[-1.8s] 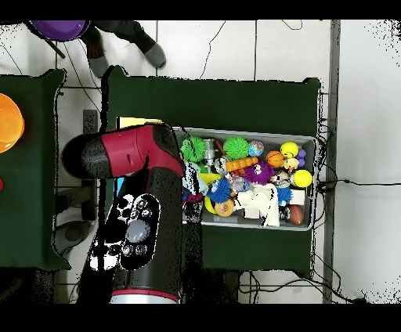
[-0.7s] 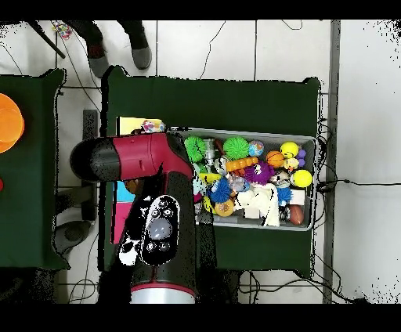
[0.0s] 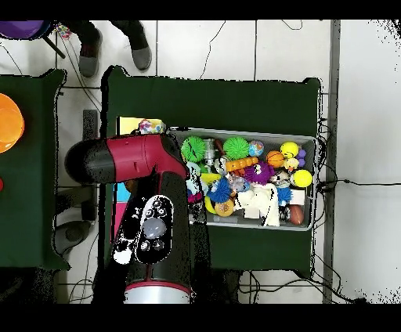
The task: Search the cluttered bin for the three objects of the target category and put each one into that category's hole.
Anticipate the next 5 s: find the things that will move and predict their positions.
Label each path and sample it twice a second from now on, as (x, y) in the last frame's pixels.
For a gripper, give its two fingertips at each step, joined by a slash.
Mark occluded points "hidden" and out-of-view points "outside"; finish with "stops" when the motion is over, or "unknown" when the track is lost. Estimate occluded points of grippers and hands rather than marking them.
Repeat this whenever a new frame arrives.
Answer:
multicolored polka-dot cloth: (151, 130) (145, 129) (145, 128) (144, 133) stops
gripper: (146, 142)/(146, 142) (137, 146)/(137, 146) (139, 141)/(139, 141) (150, 137)/(150, 137) (149, 135)/(149, 135) (149, 137)/(149, 137) (149, 143)/(149, 143) (149, 145)/(150, 145) (149, 145)/(151, 145) (149, 145)/(152, 145) (162, 166)/(168, 165)

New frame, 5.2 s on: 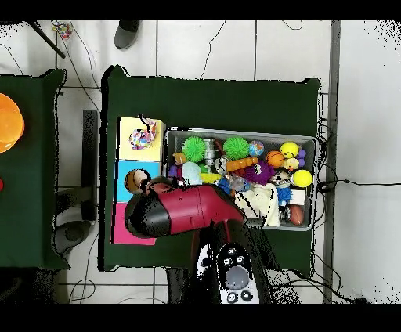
gripper: (164, 178)/(176, 177) (159, 184)/(173, 182) (154, 190)/(170, 189) (160, 172)/(177, 172) (174, 161)/(174, 161) (175, 161)/(175, 161) (164, 149)/(164, 149) (164, 155)/(164, 155) (171, 158)/(171, 158) (178, 155)/(178, 155) (174, 150)/(174, 150)

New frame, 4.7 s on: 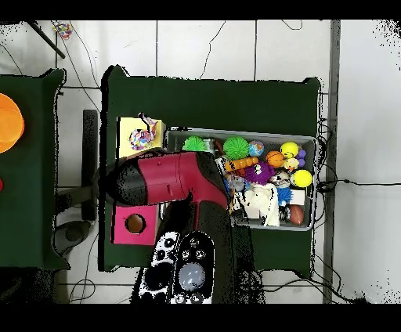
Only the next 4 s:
multicolored polka-dot cloth: (143, 135) (143, 135) (143, 135) (143, 135) (143, 135) hidden hidden hidden (151, 116)
gripper: (179, 154)/(179, 154) (170, 149)/(170, 149) (159, 152)/(159, 152) (158, 149)/(158, 149) (152, 135)/(152, 135) (145, 120)/(145, 120) (142, 117)/(142, 117) (154, 116)/(154, 116) (175, 123)/(175, 123)

